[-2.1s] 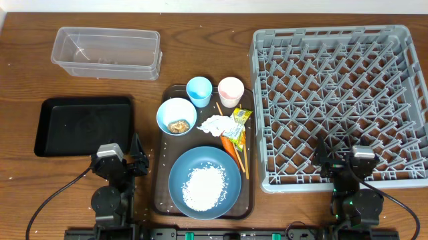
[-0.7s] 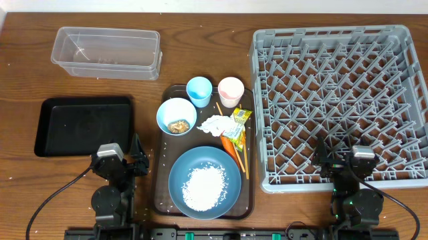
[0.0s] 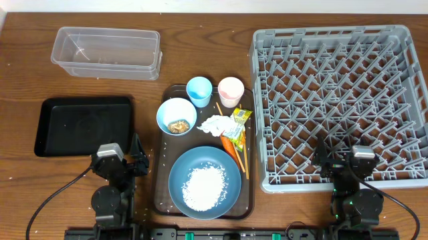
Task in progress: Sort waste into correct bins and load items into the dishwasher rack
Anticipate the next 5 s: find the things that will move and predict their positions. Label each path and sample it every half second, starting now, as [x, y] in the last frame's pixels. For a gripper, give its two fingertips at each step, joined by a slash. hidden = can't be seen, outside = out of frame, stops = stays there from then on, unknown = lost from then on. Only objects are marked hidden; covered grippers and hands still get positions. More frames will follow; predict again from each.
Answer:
light blue bowl: [177, 117] [177, 117] [177, 117] [177, 117] [177, 117] [177, 117] [177, 117] [177, 117] [177, 117] [178, 115] [147, 108]
left gripper: [92, 137]/[136, 133] [86, 133]/[132, 130] [70, 105]/[122, 105] [110, 79]/[128, 76] [137, 103]/[144, 80] [159, 109]/[168, 90] [181, 116]/[195, 113] [190, 118]/[204, 123] [190, 119]/[204, 123] [193, 120]/[199, 122] [161, 110]/[165, 112]
right gripper: [320, 137]/[366, 136] [332, 125]/[380, 130] [341, 88]/[400, 87] [314, 52]/[304, 23] [294, 61]/[274, 37] [292, 65]/[270, 44] [292, 67]/[270, 47] [292, 68]/[270, 49] stops

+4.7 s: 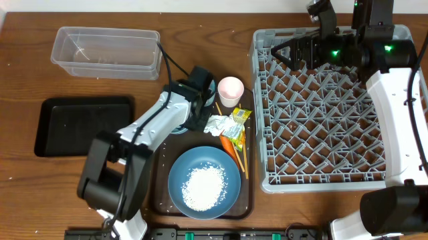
light blue bowl: [177, 115] [127, 104] [90, 106] [75, 108] [71, 104] [83, 96] [122, 89] [164, 110] [180, 119] stops
brown food scrap: hidden hidden [77, 116] hidden hidden [90, 119] stops
left gripper: [192, 121]/[197, 123] [140, 103]/[144, 105] [95, 99]/[98, 97] [72, 100]/[74, 97] [66, 99]/[69, 95] [82, 92]/[85, 89] [131, 87]/[135, 85] [169, 108]/[177, 102] [178, 120]/[190, 110] [196, 140]/[211, 135] [226, 169]/[242, 173]
right gripper: [292, 69]/[271, 51] [292, 69]/[271, 51] [292, 69]/[271, 51] [292, 70]/[271, 51] [292, 71]/[271, 52] [292, 71]/[271, 53] [292, 72]/[271, 53] [293, 73]/[271, 54] [293, 73]/[272, 55] [293, 76]/[272, 59] [293, 80]/[273, 66]

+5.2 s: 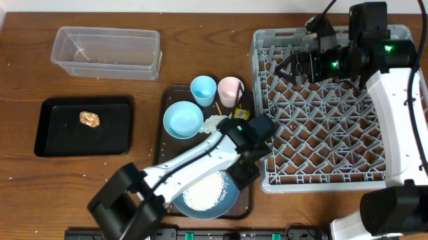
light blue bowl: [183, 120] [183, 120] [183, 120] [183, 120] [183, 120] [183, 115] [180, 108] [178, 103] stops
dark blue plate: [205, 183] [205, 183] [205, 183] [199, 181] [195, 183] [183, 169] [181, 163] [177, 157] [155, 146] [119, 122] [86, 100]
white rice: [204, 188] [204, 188] [204, 188] [199, 187] [195, 188] [185, 175] [183, 168] [181, 163] [158, 153] [123, 131] [92, 110]
left gripper: [233, 176]/[250, 181] [235, 179]/[250, 185] [236, 179]/[243, 182] [231, 170]/[235, 172] [227, 167]/[231, 169] [217, 164]/[221, 165] [213, 163]/[218, 165] [209, 161]/[214, 163] [188, 147]/[192, 148] [152, 120]/[157, 121] [120, 95]/[125, 95]

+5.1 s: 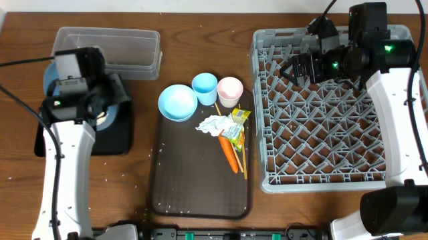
dark blue plate: [81, 96] [69, 95] [68, 94] [61, 93] [55, 92] [50, 93] [45, 96] [46, 97] [50, 99] [52, 98] [54, 97]
white rice: [87, 107] [79, 110] [74, 111] [73, 121] [75, 128] [76, 132] stops
left gripper: [114, 91]/[119, 90] [94, 88]/[97, 85] [80, 87]/[83, 83] [72, 83]/[75, 80] [63, 84]/[67, 80] [53, 85]/[57, 82] [45, 89]/[48, 85] [41, 89]/[45, 86] [42, 89]/[45, 86] [45, 86]/[48, 83] [49, 84]/[52, 81]

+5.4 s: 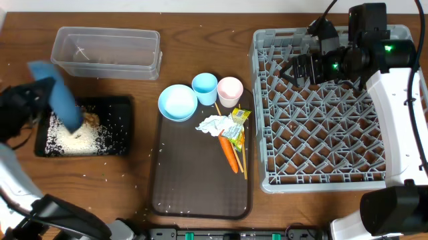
dark blue plate: [56, 97] [104, 102] [150, 109] [173, 135] [185, 147] [187, 157] [192, 165] [197, 173] stops
left gripper: [51, 82]/[55, 79] [115, 93]/[119, 90] [177, 106]/[181, 103] [204, 141]/[208, 141] [213, 156]/[222, 158] [211, 157]/[228, 161] [218, 150]/[235, 154] [225, 143]/[242, 147] [227, 137]/[245, 141] [229, 135]/[236, 137] [227, 133]/[232, 135]

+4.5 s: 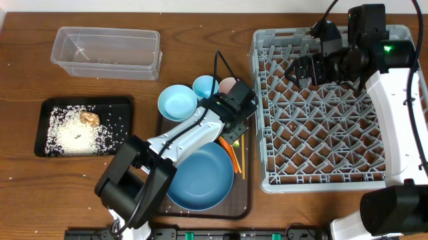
yellow snack wrapper: [235, 127] hidden hidden hidden [114, 55] stops
left gripper: [229, 135]/[236, 137] [227, 133]/[232, 135] [194, 88]/[199, 90] [138, 54]/[145, 55] [132, 56]/[150, 56] [174, 97]/[190, 102] [202, 122]/[218, 128] [207, 124]/[223, 129] [208, 123]/[224, 127] [211, 123]/[220, 126] [211, 124]/[216, 126]

